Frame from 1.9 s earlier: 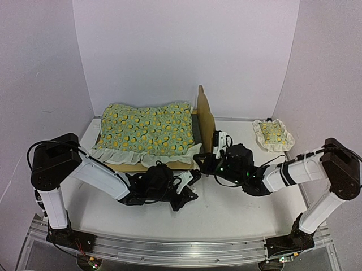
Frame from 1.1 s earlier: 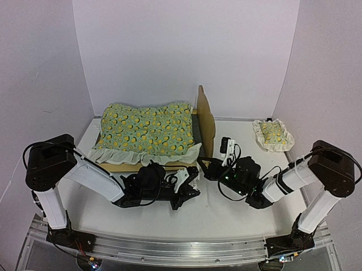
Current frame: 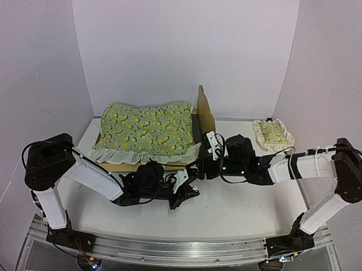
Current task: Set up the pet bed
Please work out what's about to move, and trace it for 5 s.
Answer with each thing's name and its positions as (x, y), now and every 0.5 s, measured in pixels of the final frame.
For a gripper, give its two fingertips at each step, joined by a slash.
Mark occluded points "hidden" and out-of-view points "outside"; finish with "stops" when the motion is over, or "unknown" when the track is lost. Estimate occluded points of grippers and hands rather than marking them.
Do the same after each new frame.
robot's left gripper: (198, 193)/(198, 193) (196, 189)/(196, 189) (194, 194)/(194, 194) (195, 194)/(195, 194) (194, 196)/(194, 197) (191, 193)/(192, 199) (187, 178)/(192, 185) (190, 168)/(198, 168) (193, 166)/(199, 165) (196, 166)/(196, 166) (196, 169)/(196, 169)
robot's right gripper: (187, 167)/(197, 165) (206, 192)/(210, 176) (197, 182)/(193, 168) (196, 192)/(190, 180) (192, 191)/(187, 182) (189, 189)/(189, 188) (206, 189)/(206, 188) (204, 175)/(205, 175) (208, 173)/(208, 173) (203, 168)/(203, 167) (197, 166)/(198, 166)

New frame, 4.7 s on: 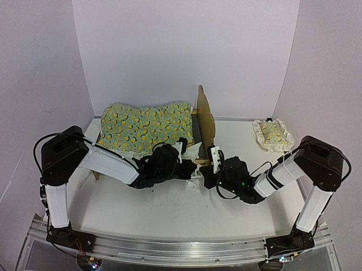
robot's left gripper: (196, 167)/(196, 167) (197, 169)/(197, 169) (179, 169)/(190, 177) (178, 166)/(183, 177) (184, 166)/(186, 173) (185, 168)/(185, 169) (183, 167)/(183, 167) (184, 166)/(184, 166) (183, 157)/(184, 157) (195, 139)/(195, 139) (180, 122)/(180, 122)
robot's right gripper: (201, 168)/(201, 168) (194, 166)/(195, 165) (190, 171)/(190, 171) (189, 171)/(189, 170) (189, 171)/(189, 171) (191, 170)/(194, 165) (191, 184)/(199, 173) (190, 184)/(196, 176) (202, 187)/(202, 187) (214, 182)/(214, 182) (215, 183)/(215, 182)

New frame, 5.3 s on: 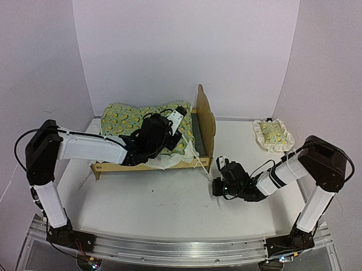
wooden pet bed frame: (157, 141) (157, 141) (157, 141) (165, 141) (185, 142) (197, 143) stops
large lemon-print cushion with ties: (147, 135) (147, 135) (147, 135) (154, 136) (174, 138) (186, 138) (186, 138) (187, 138) stops
robot's left gripper: (174, 126)/(175, 126) (187, 183)/(194, 195) (103, 111)/(124, 106) (87, 135)/(104, 127) (114, 146)/(130, 142) (132, 164)/(141, 161) (137, 158)/(139, 157) (141, 148)/(141, 148) (138, 142)/(142, 139) (127, 168)/(135, 164) (136, 153)/(142, 153)
robot's right gripper: (214, 183)/(215, 183) (215, 186)/(225, 185) (201, 132)/(223, 129) (215, 120)/(224, 119) (250, 122)/(254, 122) (252, 100)/(270, 97) (186, 124)/(201, 112) (138, 167)/(146, 147) (147, 143)/(147, 143) (162, 132)/(163, 132) (160, 130)/(160, 130)

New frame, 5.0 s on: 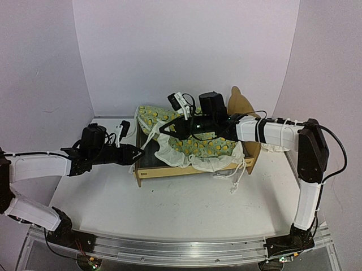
robot's left gripper: (138, 152)/(145, 153) (147, 142)/(151, 144) (152, 149)/(152, 149) (158, 159)/(158, 160) (144, 160)/(150, 162) (151, 151)/(156, 152) (152, 179)/(156, 181) (153, 178)/(156, 179) (155, 173)/(158, 174) (155, 165)/(158, 166) (159, 163)/(160, 164)

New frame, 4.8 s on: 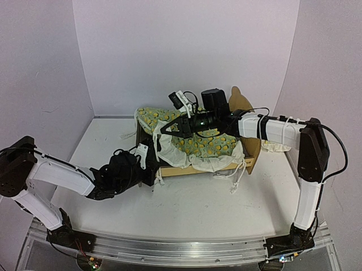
robot's left gripper: (158, 163)/(160, 164) (157, 164)/(157, 164) (149, 146)/(149, 146) (146, 137)/(146, 137) (152, 147)/(152, 147) (153, 158)/(154, 158) (153, 164)/(155, 165) (127, 150)/(142, 152) (120, 161)/(135, 156) (128, 162)/(140, 155) (126, 163)/(137, 155)
robot's right gripper: (161, 131)/(162, 131) (161, 131)/(162, 131) (162, 132)/(162, 132) (162, 132)/(162, 132) (162, 132)/(162, 132) (162, 132)/(162, 132) (162, 132)/(162, 132) (156, 140)/(156, 140) (144, 159)/(144, 158) (150, 171)/(156, 162) (153, 176)/(154, 169)

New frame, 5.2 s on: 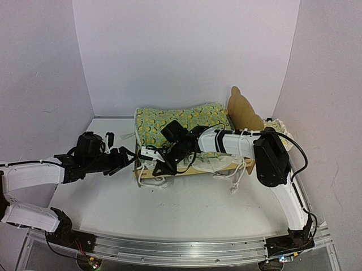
wooden pet bed frame: (197, 143) (200, 142) (203, 140) (204, 139) (205, 138) (205, 139) (204, 141) (203, 142) stops
large lemon-print cushion with ties: (187, 139) (190, 138) (194, 136) (195, 134) (196, 132) (196, 134) (195, 136) (194, 138) (194, 138) (194, 140) (193, 142)
robot's left gripper: (125, 164)/(136, 156) (126, 161)/(134, 158) (146, 178)/(156, 184) (151, 168)/(165, 172) (151, 162)/(163, 164) (154, 168)/(155, 168) (153, 187)/(154, 187) (144, 195)/(145, 195) (136, 196)/(137, 195) (134, 201)/(134, 201) (135, 200)/(136, 200)
robot's right gripper: (154, 175)/(154, 173) (153, 172)/(153, 170) (156, 163)/(157, 161) (155, 160)/(155, 159) (155, 156)/(155, 155) (155, 158)/(155, 156) (157, 164)/(157, 162) (155, 166)/(163, 156) (152, 157)/(156, 151) (149, 150)/(149, 150) (147, 163)/(152, 162)

